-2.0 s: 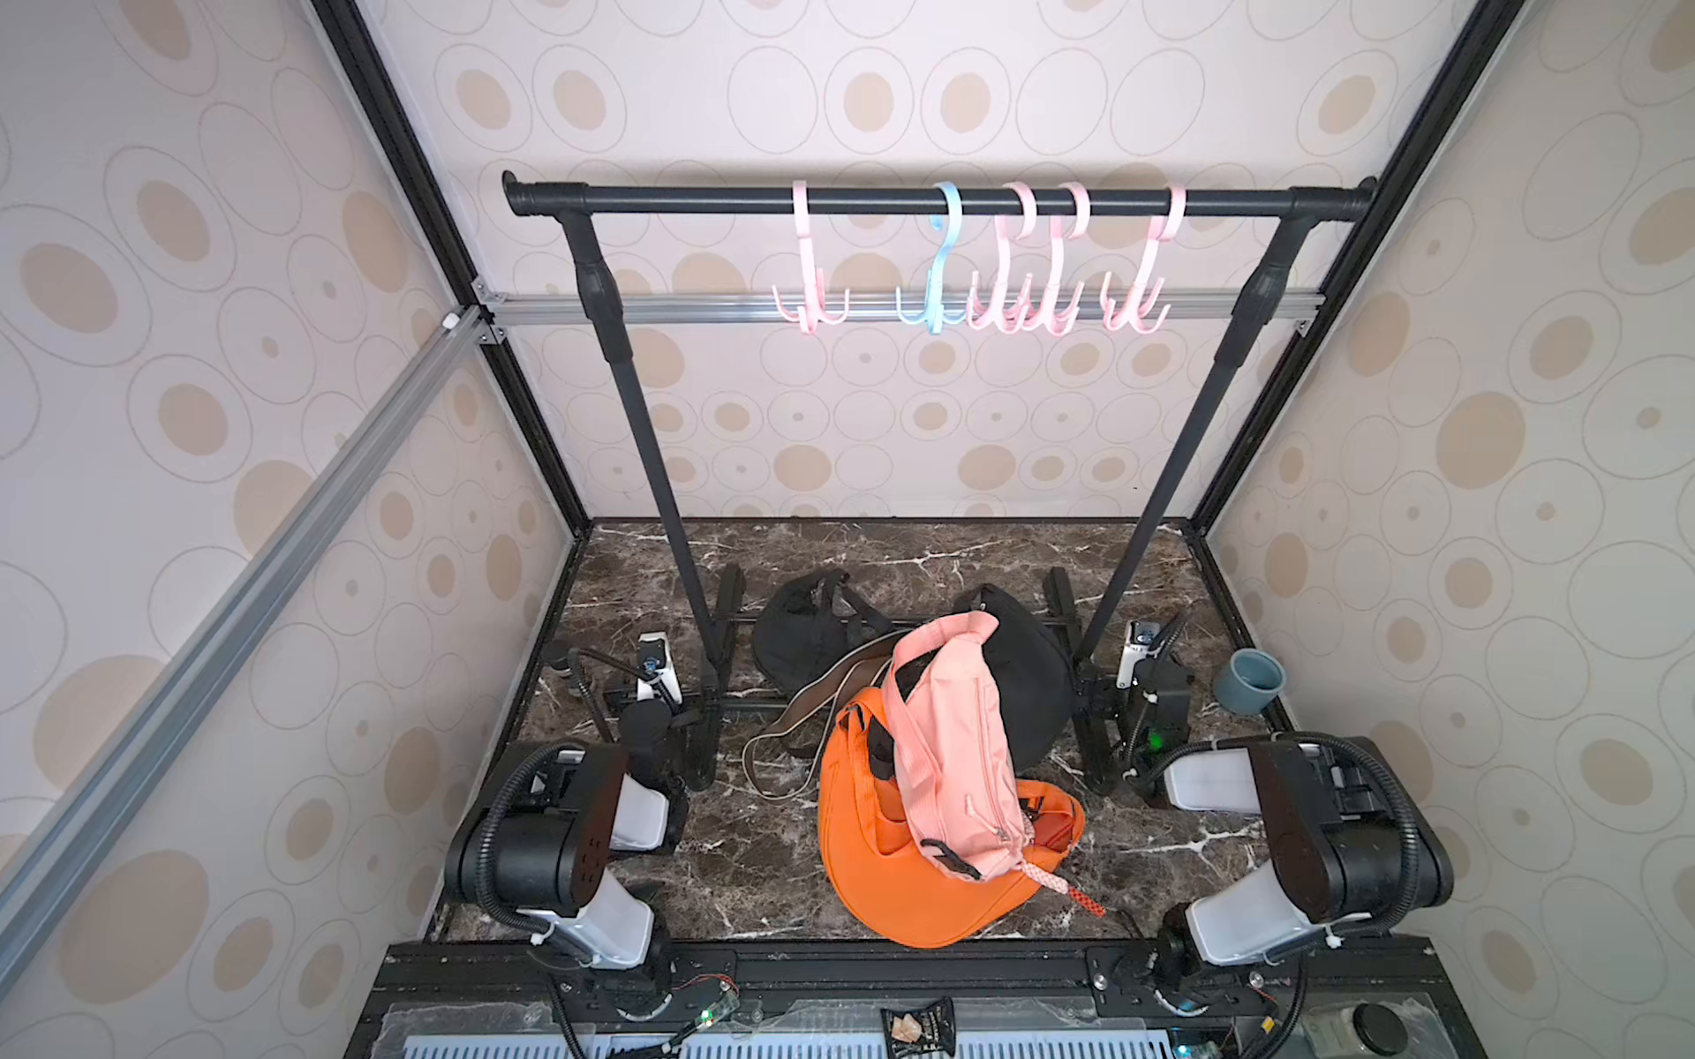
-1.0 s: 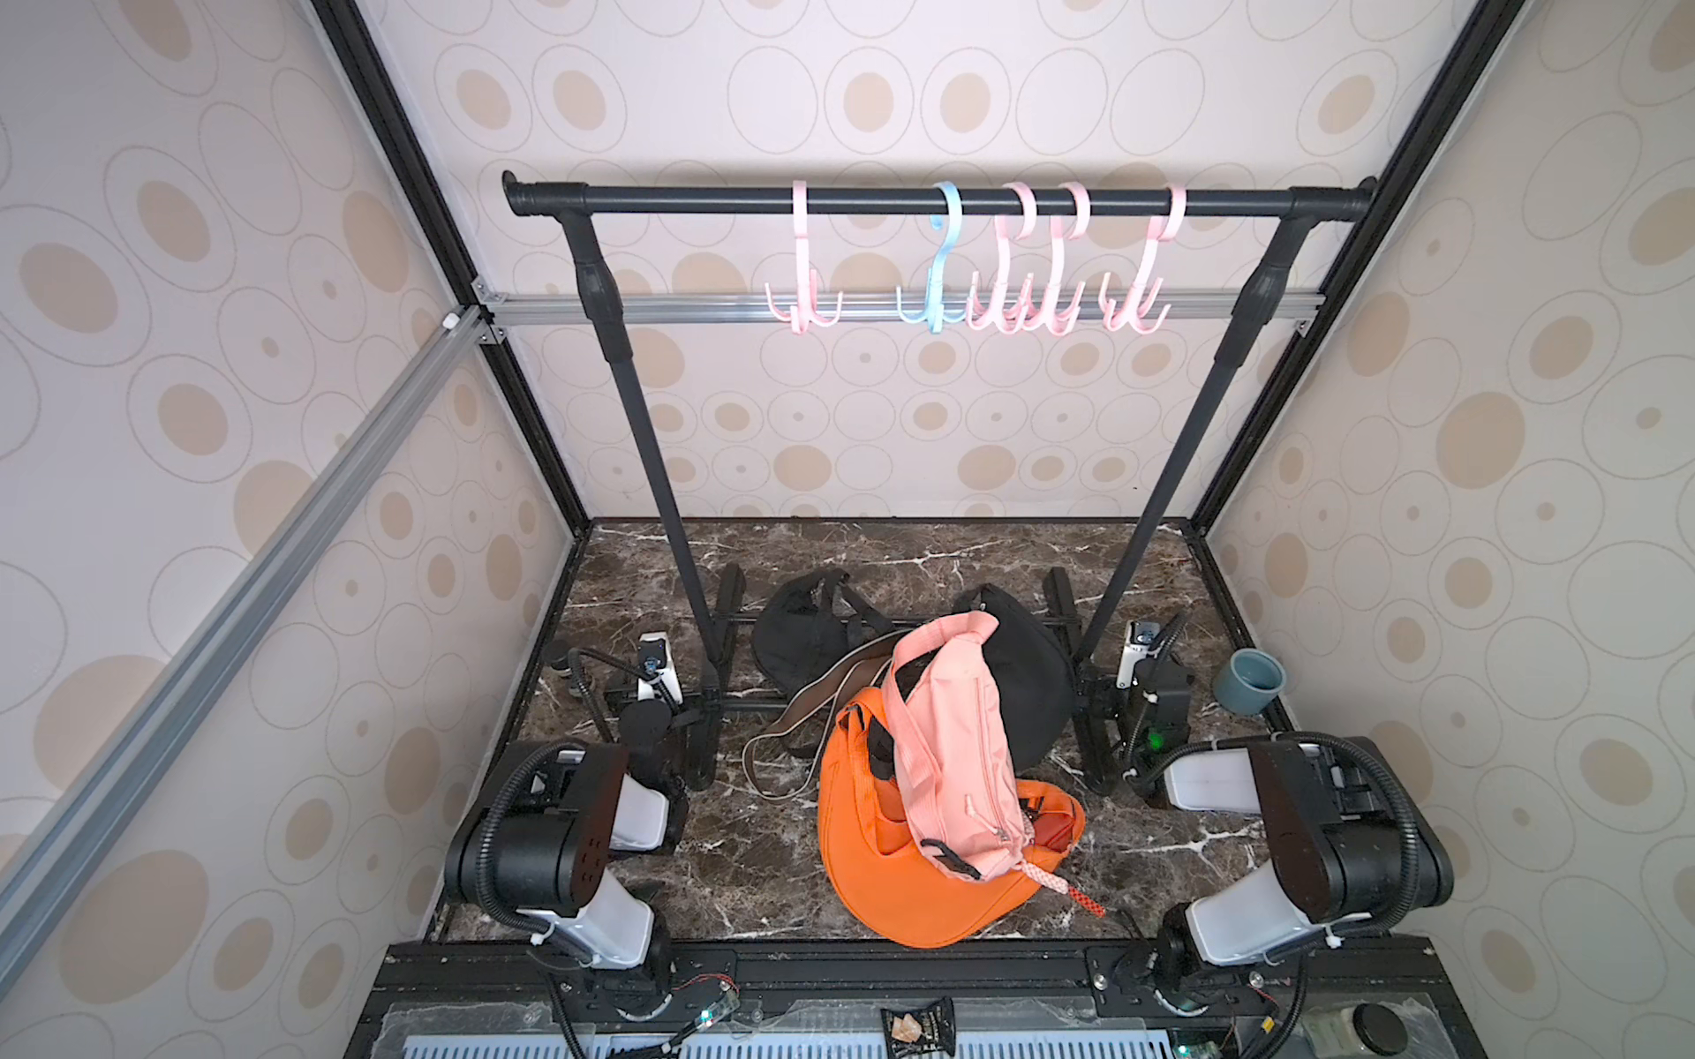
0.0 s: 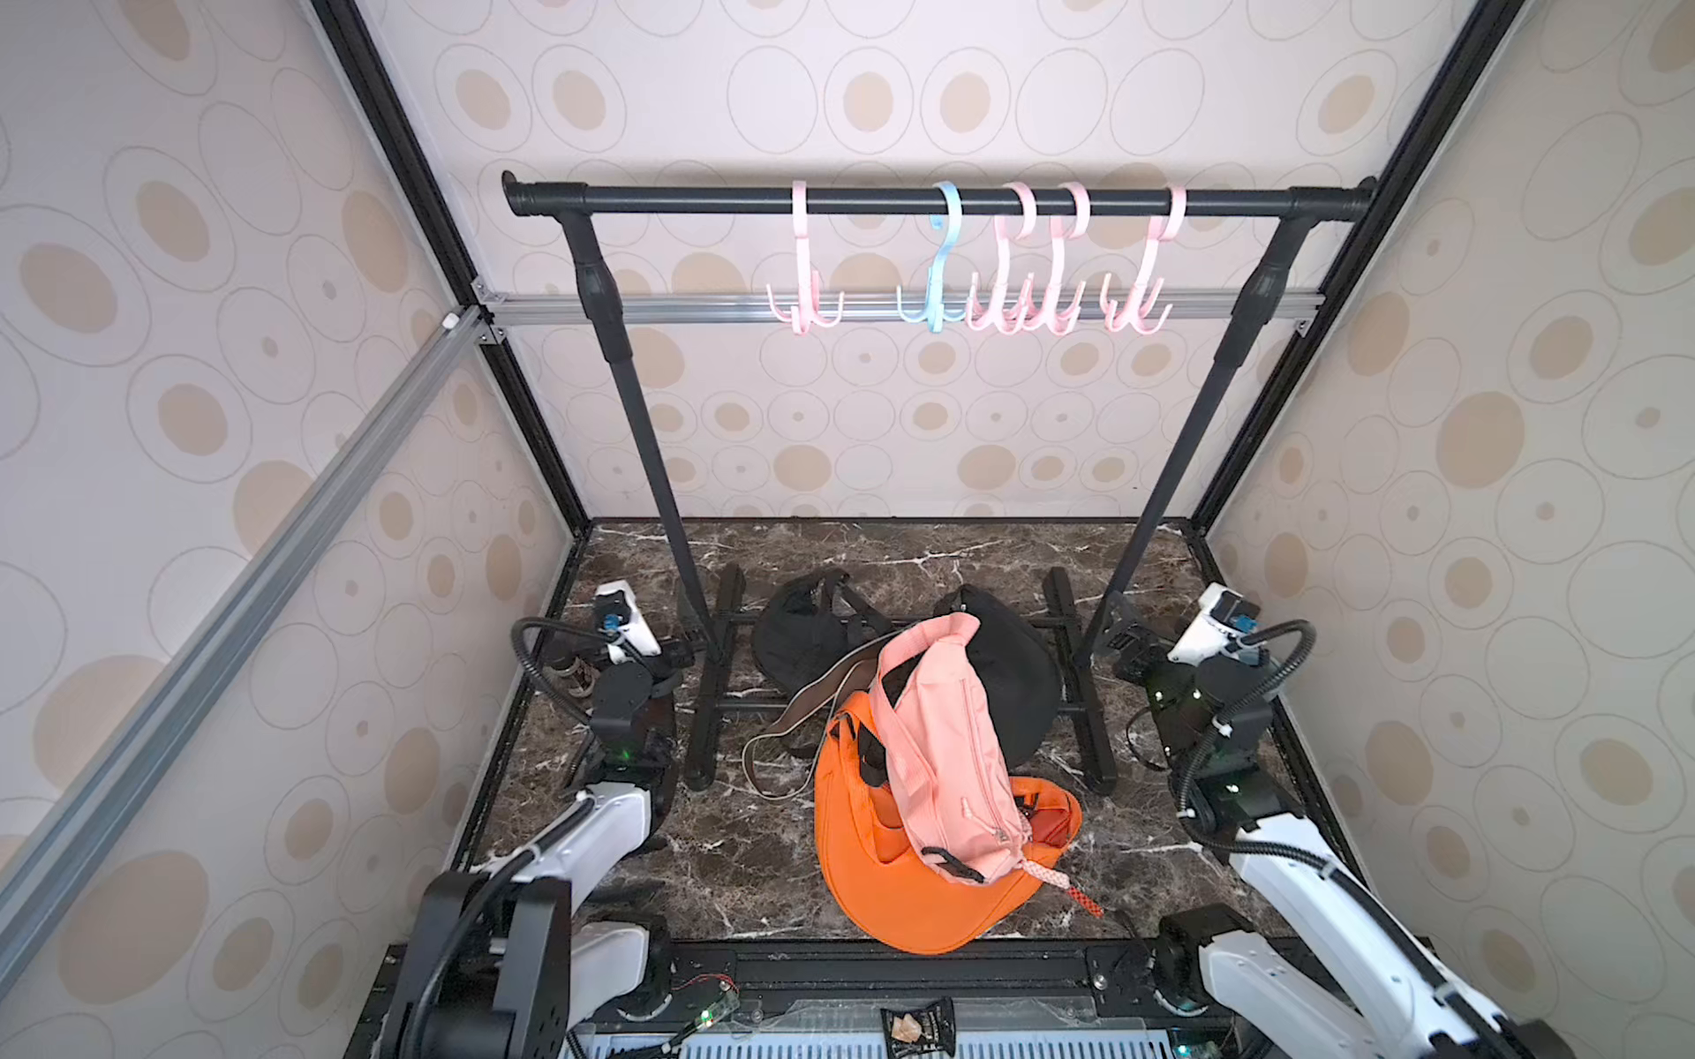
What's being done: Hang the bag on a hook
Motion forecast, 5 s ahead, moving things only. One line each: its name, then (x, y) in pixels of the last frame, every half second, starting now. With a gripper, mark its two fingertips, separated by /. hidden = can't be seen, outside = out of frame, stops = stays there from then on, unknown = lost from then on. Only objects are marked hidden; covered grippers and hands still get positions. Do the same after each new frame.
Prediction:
pink sling bag: (951, 755) (951, 755) (951, 755) (951, 755) (959, 741) (969, 749) (980, 776) (1000, 794) (1027, 758) (1020, 647) (994, 582)
robot's left gripper: (616, 598)/(687, 582) (629, 557)/(691, 536) (650, 584)/(713, 564) (661, 585)/(725, 568) (761, 582)/(816, 622) (905, 661)/(936, 745) (947, 635)/(983, 704) (996, 671)/(1018, 727) (1008, 655)/(1008, 655) (1045, 462)/(1045, 462) (1103, 468)/(1103, 468)
robot's right gripper: (1113, 594)/(1173, 616) (952, 623)/(1000, 616) (890, 764)/(928, 742) (900, 771)/(905, 768) (939, 708)/(939, 708) (970, 709)/(970, 709) (984, 709)/(984, 709) (1004, 712)/(1004, 712) (1080, 692)/(1080, 692) (1161, 632)/(1189, 619) (1041, 598)/(1097, 564)

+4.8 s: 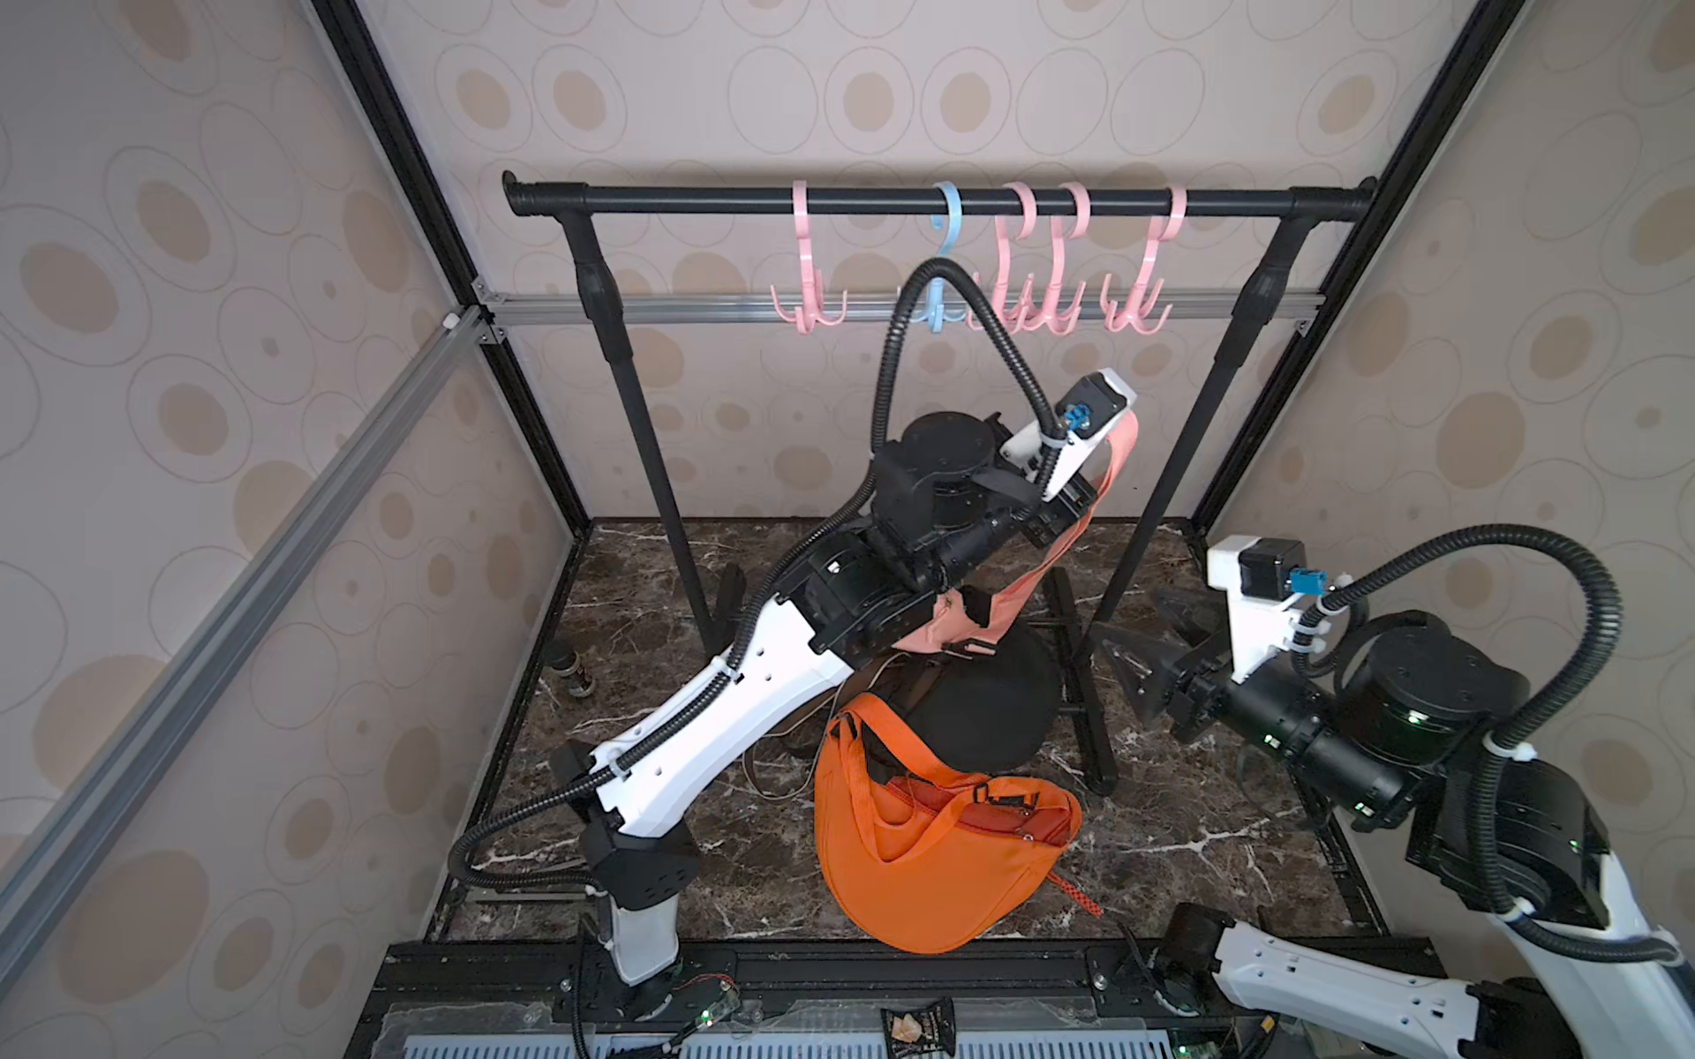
pink sling bag: (969, 561) (1030, 614) (994, 616) (1004, 629) (1021, 641) (993, 632) (1003, 649) (1036, 633) (1073, 566) (1127, 536) (1098, 524)
robot's left gripper: (1107, 430)/(1107, 430) (1068, 447)/(1068, 447) (1057, 442)/(1057, 443) (1050, 449)/(1050, 449) (1048, 448)/(1048, 448) (1052, 451)/(1052, 451) (1050, 454)/(1050, 455) (1037, 443)/(1037, 443) (1060, 365)/(1060, 365) (1098, 360)/(1098, 360) (1083, 355)/(1084, 355)
robot's right gripper: (1091, 624)/(1142, 591) (1051, 562)/(1114, 539) (1019, 625)/(1071, 577) (1041, 581)/(1102, 553) (1049, 618)/(1102, 582) (1037, 586)/(1103, 557) (1100, 542)/(1134, 534) (1184, 478)/(1184, 478) (1228, 324)/(1228, 324) (1248, 271)/(1248, 271) (1221, 260)/(1221, 260)

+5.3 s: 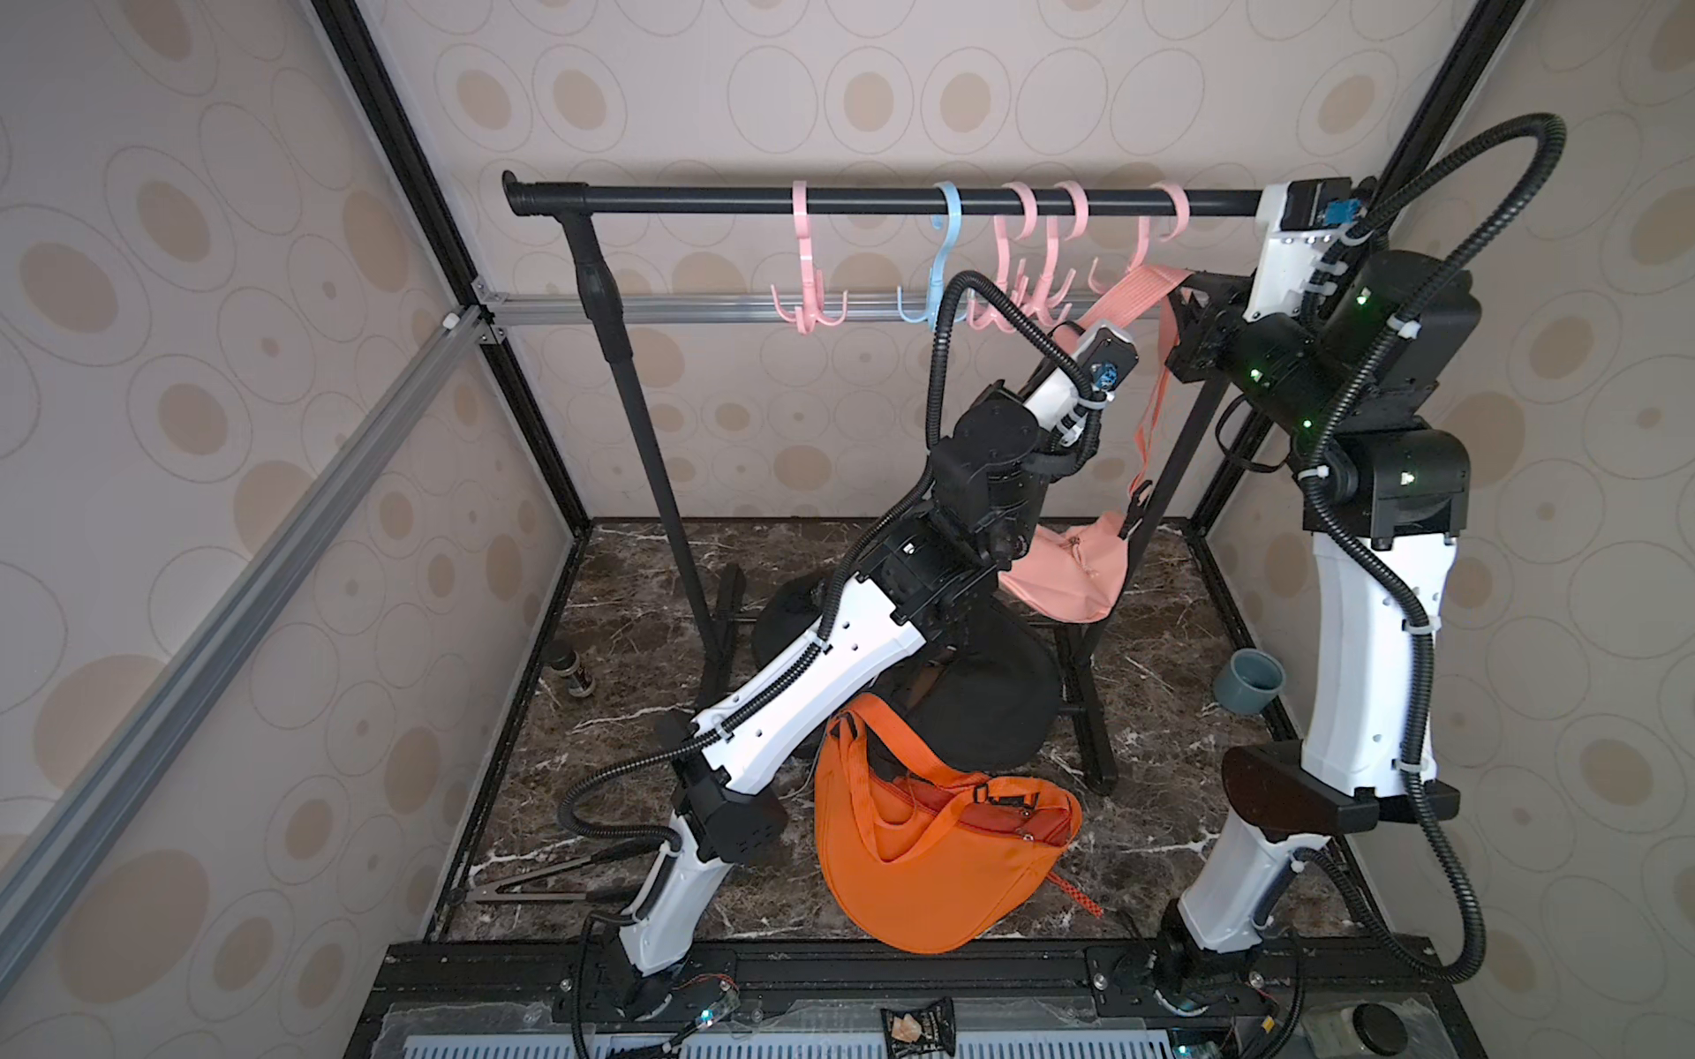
robot's left gripper: (1060, 356)/(1060, 356) (1059, 379)/(1059, 379) (1066, 394)/(1069, 396) (1059, 429)/(1078, 443) (1048, 443)/(1088, 475) (1018, 437)/(1082, 488) (933, 505)/(1005, 564) (813, 602)/(888, 645) (772, 628)/(849, 662) stops
robot's right gripper: (1176, 277)/(1176, 277) (1167, 292)/(1167, 292) (1166, 302)/(1166, 302) (1157, 311)/(1157, 311) (1142, 329)/(1161, 331) (1155, 339)/(1195, 347) (1155, 413)/(1196, 423) (958, 656)/(995, 644) (901, 778)/(935, 760) (900, 787)/(925, 772) (881, 802)/(906, 780)

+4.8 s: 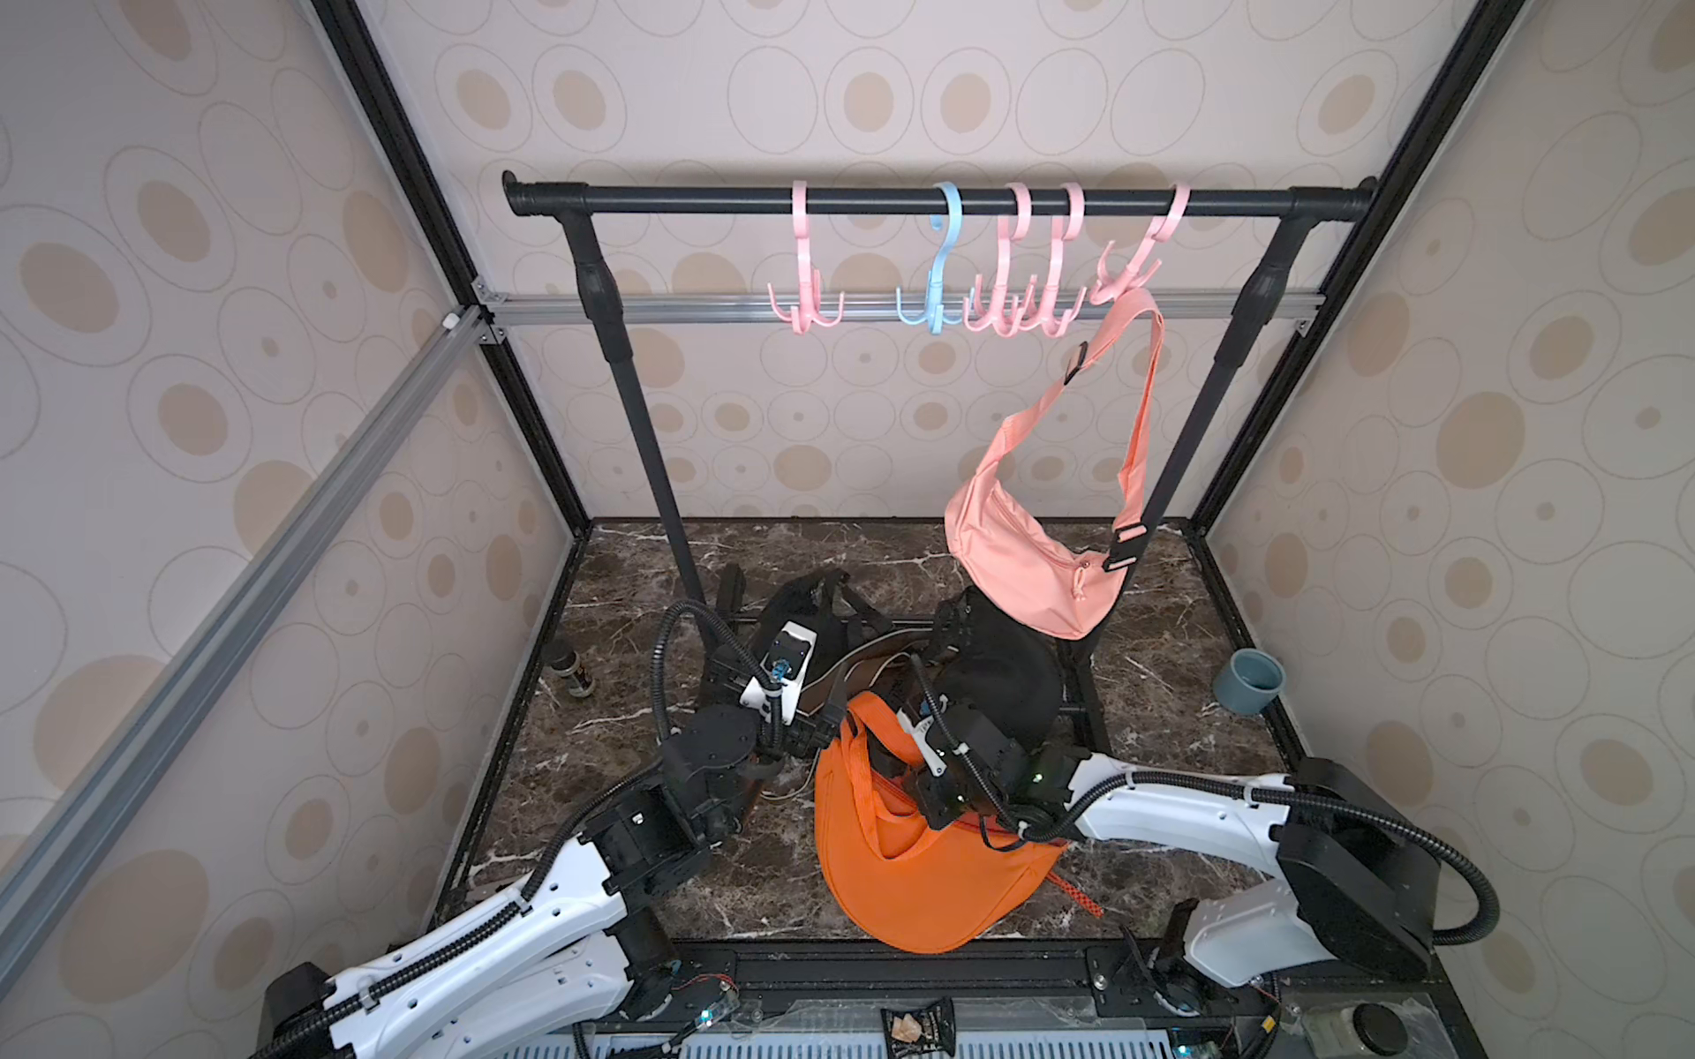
orange crescent bag: (932, 839) (932, 842) (932, 845) (934, 845) (940, 819) (941, 692) (1031, 583) (1017, 543) (1010, 545) stops
robot's left gripper: (774, 629)/(850, 664) (769, 628)/(847, 662) (764, 629)/(842, 662) (834, 640)/(895, 708) (918, 651)/(943, 705) (954, 523)/(954, 523) (1066, 347)/(1066, 347) (1050, 332)/(1050, 332) (1006, 322)/(1006, 322) (999, 341)/(999, 341) (1008, 338)/(1009, 338)
robot's right gripper: (903, 785)/(919, 775) (864, 849)/(888, 821) (875, 853)/(879, 848) (896, 703)/(896, 703) (940, 640)/(940, 640) (1062, 505)/(1062, 505) (1179, 289)/(1179, 289) (1141, 273)/(1141, 273) (1111, 278)/(1111, 278) (1093, 290)/(1093, 290) (1102, 277)/(1102, 277)

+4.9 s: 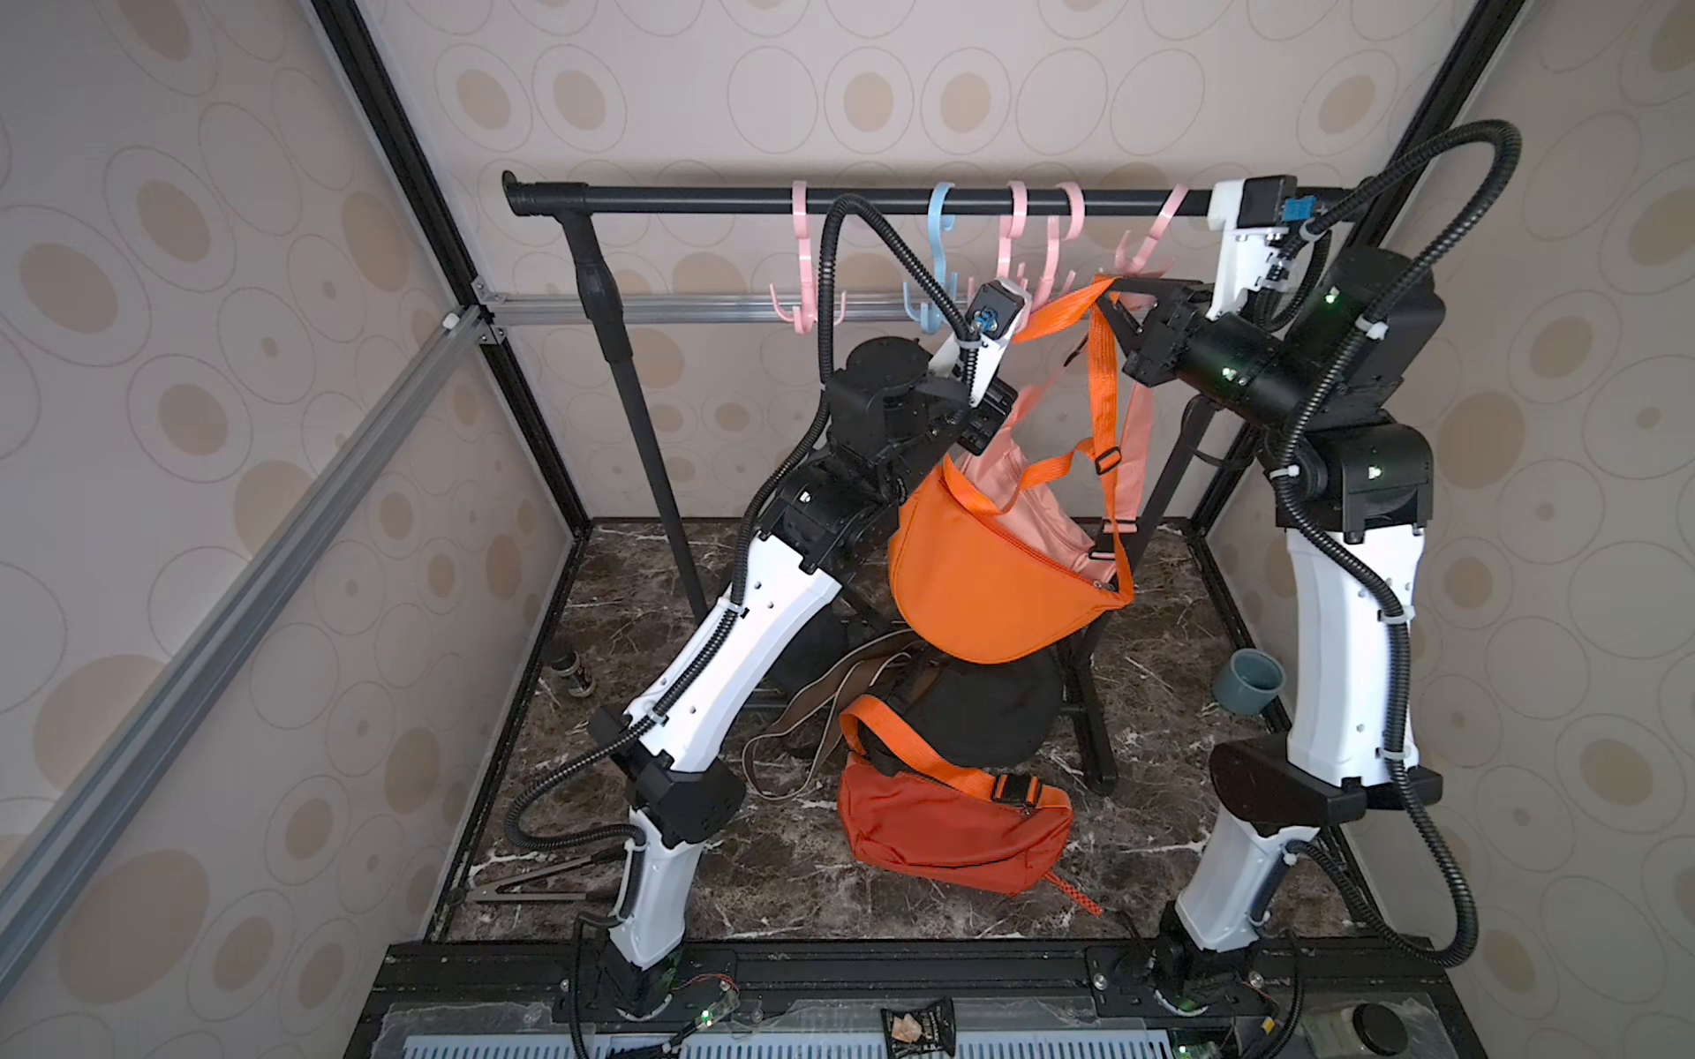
orange crescent bag: (1004, 540) (1001, 548) (976, 523) (984, 553) (999, 557) (1033, 577) (1024, 571) stops
blue plastic hook: (935, 262) (908, 262) (874, 262) stops
pink plastic hook: (1004, 262) (943, 257) (916, 249) (904, 257) stops
pink plastic hook: (1054, 262) (1049, 259) (1049, 262) (1066, 256) (1093, 259) stops
robot's left gripper: (1007, 341)/(1008, 341) (979, 313)/(979, 313) (972, 289)/(972, 289) (977, 326)/(977, 326) (996, 360)/(1014, 368) (969, 402)/(1047, 446) (829, 513)/(912, 555) (771, 610)/(848, 644) stops
robot's right gripper: (1098, 283)/(1098, 283) (1081, 272)/(1081, 272) (1078, 261)/(1078, 261) (1079, 303)/(1079, 303) (1097, 330)/(1097, 330) (1133, 359)/(1170, 362) (1010, 540)/(1044, 528) (902, 753)/(935, 730) (890, 752)/(919, 731) (915, 735)/(920, 730) (917, 738)/(947, 718)

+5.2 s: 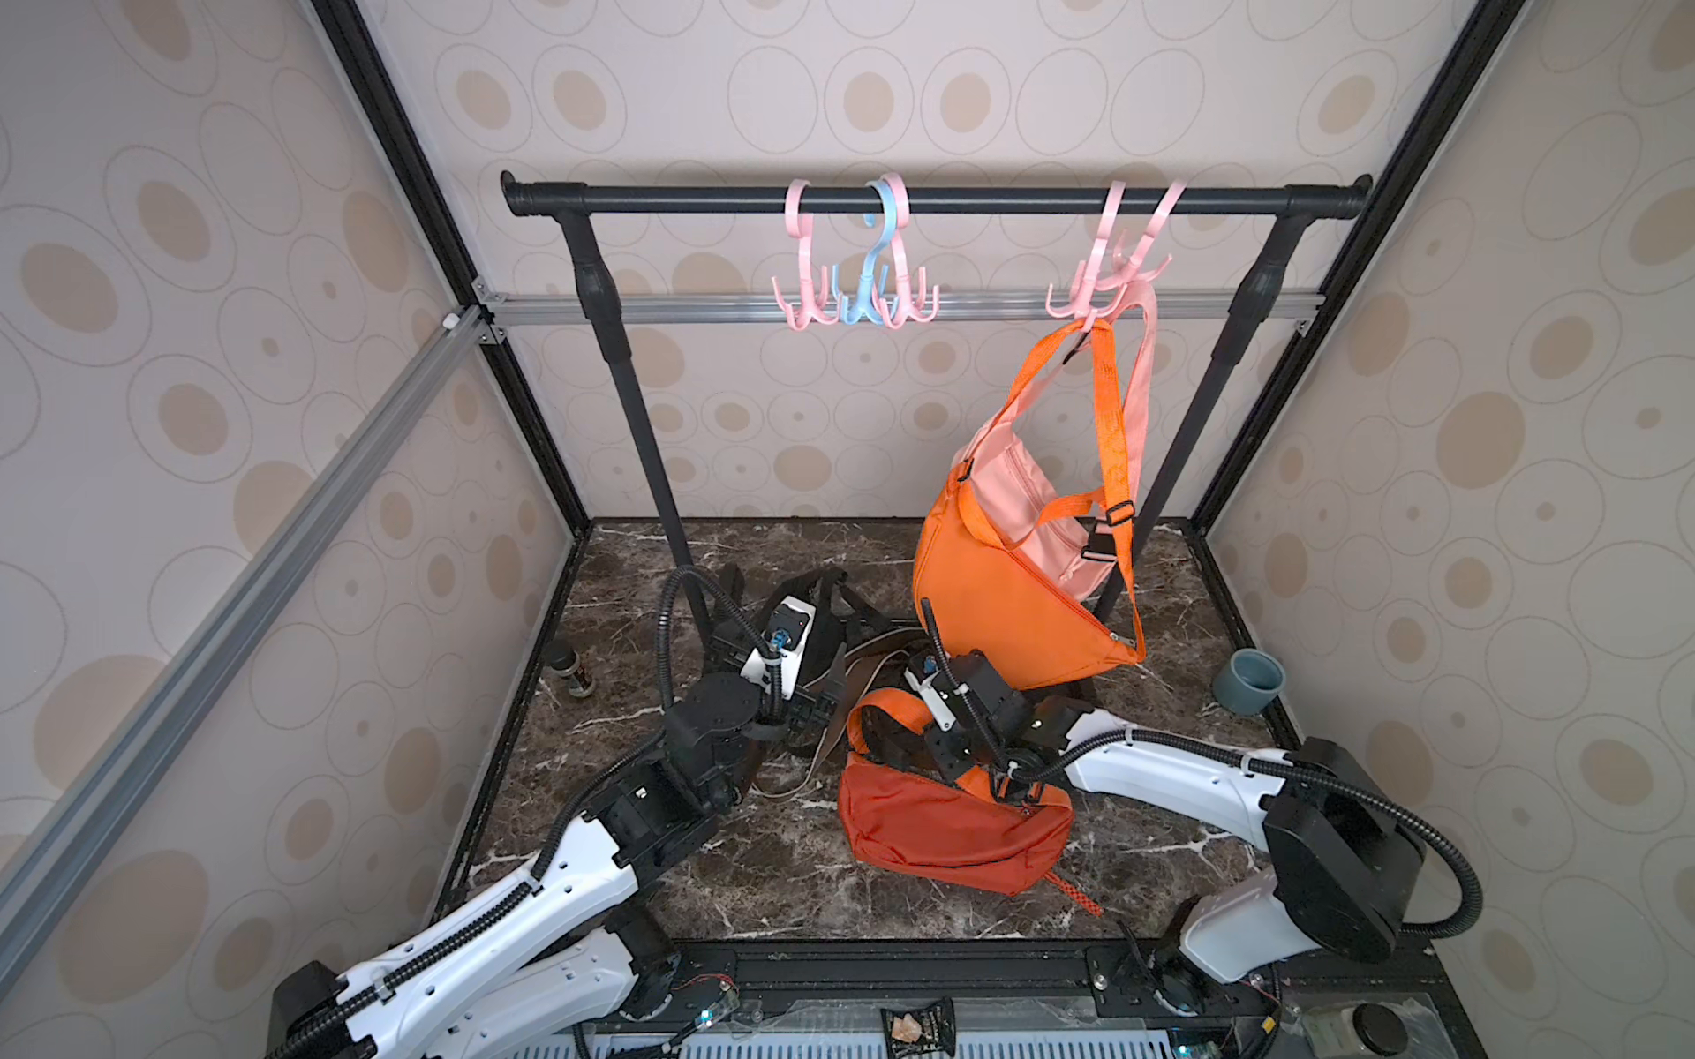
red waist bag with orange strap: (953, 813) (937, 807) (908, 809) (907, 813) (904, 813) (915, 811) (926, 803) (923, 730) (985, 589) (1039, 514) (1047, 505)
robot's left gripper: (774, 611)/(850, 644) (797, 604)/(870, 645) (807, 611)/(877, 658) (809, 616)/(877, 663) (810, 616)/(879, 665) (838, 631)/(894, 707) (891, 670)/(928, 750) (883, 618)/(884, 618) (955, 387)/(955, 387) (1036, 347)/(1036, 347) (1037, 337)/(1037, 337)
robot's right gripper: (924, 737)/(935, 729) (941, 686)/(941, 685) (907, 749)/(915, 741) (889, 744)/(889, 744) (909, 719)/(909, 719) (940, 693)/(940, 693) (942, 697)/(942, 697) (975, 644)/(975, 644) (1109, 380)/(1109, 380) (1193, 280)/(1193, 280) (1174, 252)/(1174, 252)

